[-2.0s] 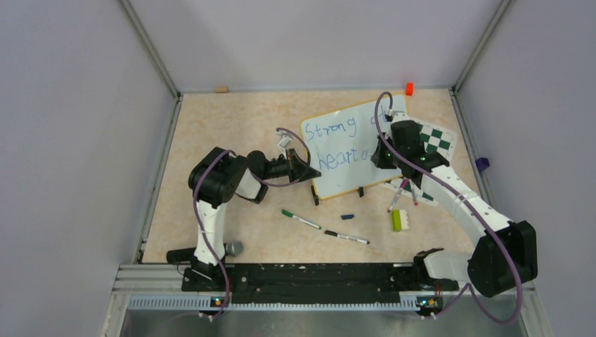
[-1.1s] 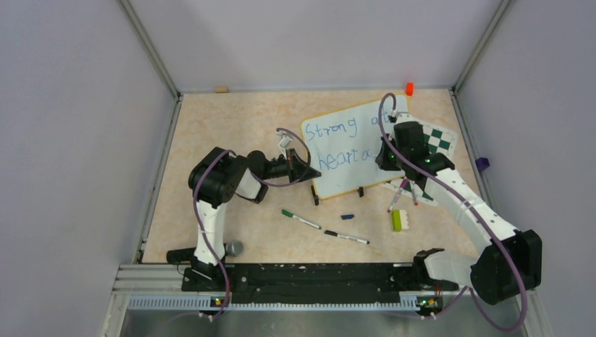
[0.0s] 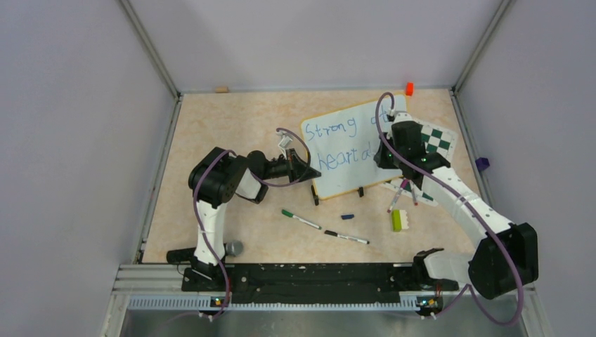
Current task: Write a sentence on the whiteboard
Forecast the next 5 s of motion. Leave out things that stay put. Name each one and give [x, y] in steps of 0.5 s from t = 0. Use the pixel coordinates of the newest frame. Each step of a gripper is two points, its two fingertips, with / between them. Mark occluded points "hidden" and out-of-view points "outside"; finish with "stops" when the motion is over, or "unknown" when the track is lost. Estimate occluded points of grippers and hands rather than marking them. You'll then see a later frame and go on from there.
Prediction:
robot's right gripper: [377, 157]/[379, 157] [379, 162]/[381, 162] [381, 153]/[383, 153] [380, 157]/[382, 157] [382, 158]/[383, 158] [383, 151]/[384, 152] [386, 160]/[387, 160] [386, 149]/[388, 149] [395, 150]/[397, 150] stops

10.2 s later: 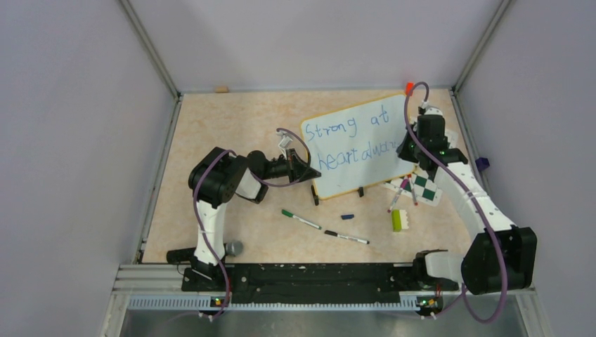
robot's right gripper: [400, 150]/[402, 150] [397, 159]/[399, 159] [400, 156]/[401, 156] [407, 149]/[409, 149] [412, 146]/[413, 146] [408, 145]/[410, 146] [405, 144]/[407, 145] [404, 145]/[406, 145] [406, 148]/[407, 149] [410, 148]/[412, 149] [408, 154]/[410, 155]

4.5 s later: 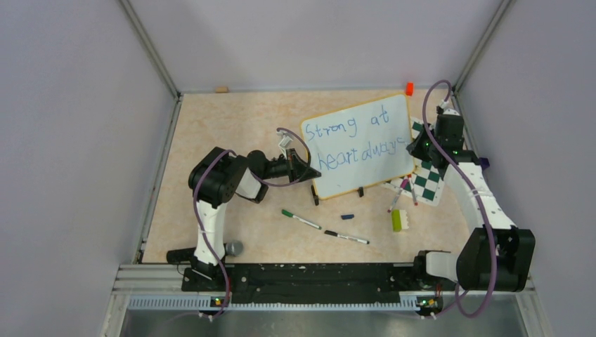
yellow-framed whiteboard: [359, 146] [359, 146] [359, 147] [360, 148] [356, 150] [352, 152] [345, 155] [341, 155] [337, 155] stops
robot's left gripper: [321, 173]/[321, 174] [321, 173]/[321, 174] [321, 174]/[321, 174] [321, 174]/[321, 174] [318, 171]/[318, 172] [307, 169]/[307, 170] [301, 177]/[301, 177] [298, 170]/[298, 170] [296, 176]/[296, 176] [292, 172]/[294, 178] [274, 166]/[284, 181]

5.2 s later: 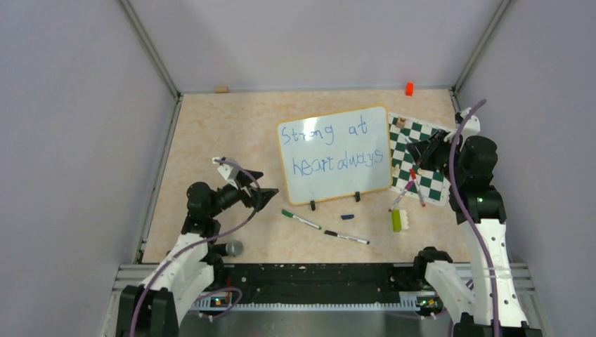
blue marker: [416, 150] [416, 153] [408, 163] [401, 169] [401, 173] [402, 174] [402, 174] [408, 176] [413, 179] [381, 202] [366, 205]
robot's left gripper: [263, 174]/[277, 188] [258, 181]/[274, 196] [252, 177]/[271, 189] [251, 184]/[268, 187] [300, 183]/[316, 202] [326, 199]/[332, 219] [334, 203]/[337, 222] [343, 206]/[345, 221] [347, 215]/[347, 215] [327, 217]/[327, 217] [326, 206]/[326, 206]
robot's right gripper: [409, 144]/[411, 145] [409, 147]/[410, 147] [405, 154]/[406, 154] [395, 166]/[396, 167] [393, 171]/[394, 171] [395, 171]/[397, 171] [397, 170]/[398, 171] [400, 172]/[402, 172] [408, 172]/[410, 173] [375, 200]/[376, 200] [354, 207]/[355, 207]

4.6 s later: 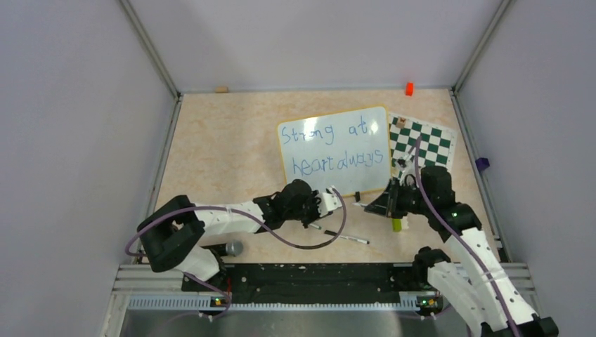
blue marker: [373, 208] [364, 204] [358, 204] [356, 206] [354, 207] [353, 209] [346, 216] [338, 223] [334, 224] [340, 209] [341, 220]
blue marker cap: hidden hidden hidden hidden hidden hidden [325, 216] [319, 224] [317, 227] [324, 209] [325, 216]
robot's left gripper: [325, 214]/[325, 214] [326, 206]/[326, 206] [325, 208]/[325, 208] [325, 208]/[325, 208] [325, 207]/[325, 207] [325, 209]/[325, 209] [323, 217]/[323, 217] [318, 226]/[318, 226] [318, 231]/[318, 231] [326, 207]/[328, 213] [312, 192]/[318, 201]
robot's right gripper: [367, 207]/[368, 207] [353, 206]/[354, 206] [351, 203]/[352, 203] [348, 206]/[349, 206] [347, 208]/[348, 208] [346, 209]/[347, 209] [340, 217]/[341, 217] [329, 225]/[330, 225] [327, 228]/[328, 228] [333, 209]/[334, 208] [332, 206]/[342, 205]

